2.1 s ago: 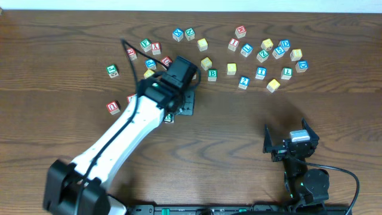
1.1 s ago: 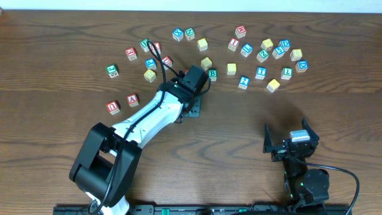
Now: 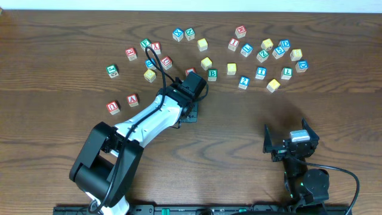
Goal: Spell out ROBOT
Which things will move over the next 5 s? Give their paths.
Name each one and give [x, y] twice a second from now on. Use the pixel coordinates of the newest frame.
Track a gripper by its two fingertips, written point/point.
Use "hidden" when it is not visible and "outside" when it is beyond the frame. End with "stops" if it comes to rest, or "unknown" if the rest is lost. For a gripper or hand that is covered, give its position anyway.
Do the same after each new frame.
robot's left gripper: [179, 113]/[186, 114] [178, 115]/[185, 115] [177, 116]/[184, 117] [176, 116]/[185, 117] [176, 116]/[185, 117] [176, 116]/[186, 117] [176, 115]/[186, 116] [176, 113]/[186, 113] [177, 109]/[186, 110] [177, 104]/[187, 105] [171, 96]/[182, 97]

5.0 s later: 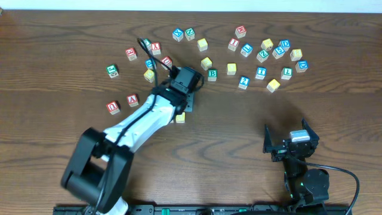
robot's left gripper: [171, 96]/[182, 97] [155, 87]/[167, 88] [150, 88]/[163, 90] [146, 91]/[166, 93] [144, 91]/[168, 94] [123, 88]/[147, 89] [118, 87]/[143, 87] stops
robot's right gripper: [267, 125]/[300, 119] [267, 125]/[300, 119] [267, 125]/[300, 119] [267, 124]/[300, 119] [267, 123]/[300, 116] [263, 123]/[294, 117] [251, 71]/[282, 63] [218, 38]/[241, 30] [203, 56]/[231, 51] [212, 59]/[240, 59] [201, 54]/[229, 55]

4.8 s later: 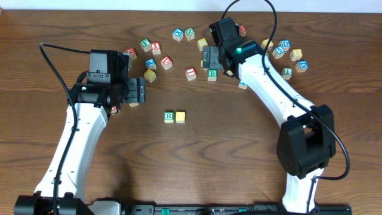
robot's right gripper: [209, 56]/[237, 57] [198, 56]/[225, 57] [199, 67]/[223, 69] [200, 71]/[223, 73] [201, 69]/[223, 72] [203, 73]/[223, 75] [204, 76]/[222, 78] [203, 72]/[219, 75] [205, 73]/[217, 74] [207, 73]/[216, 75] [208, 74]/[215, 74]

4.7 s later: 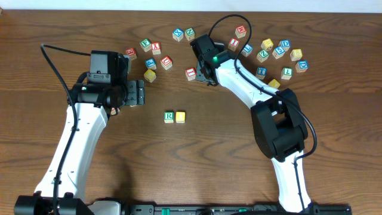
robot's right gripper: [208, 74]/[215, 75] [208, 74]/[215, 74] [209, 74]/[214, 74] [210, 72]/[215, 72] [219, 64]/[224, 64] [208, 85]/[213, 85] [203, 92]/[208, 92] [206, 106]/[211, 106] [205, 111]/[210, 111] [192, 118]/[197, 118] [191, 119]/[195, 119]

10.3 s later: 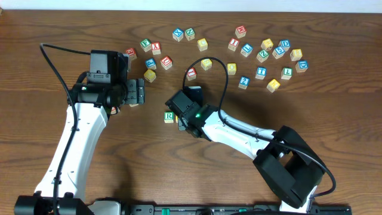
robot's right gripper: [191, 116]/[195, 116] [190, 116]/[195, 116] [190, 116]/[195, 116] [190, 116]/[194, 116] [188, 116]/[196, 116] [188, 116]/[196, 116] [188, 116]/[196, 116] [189, 115]/[197, 114] [188, 113]/[197, 112] [187, 111]/[196, 110] [188, 106]/[196, 105]

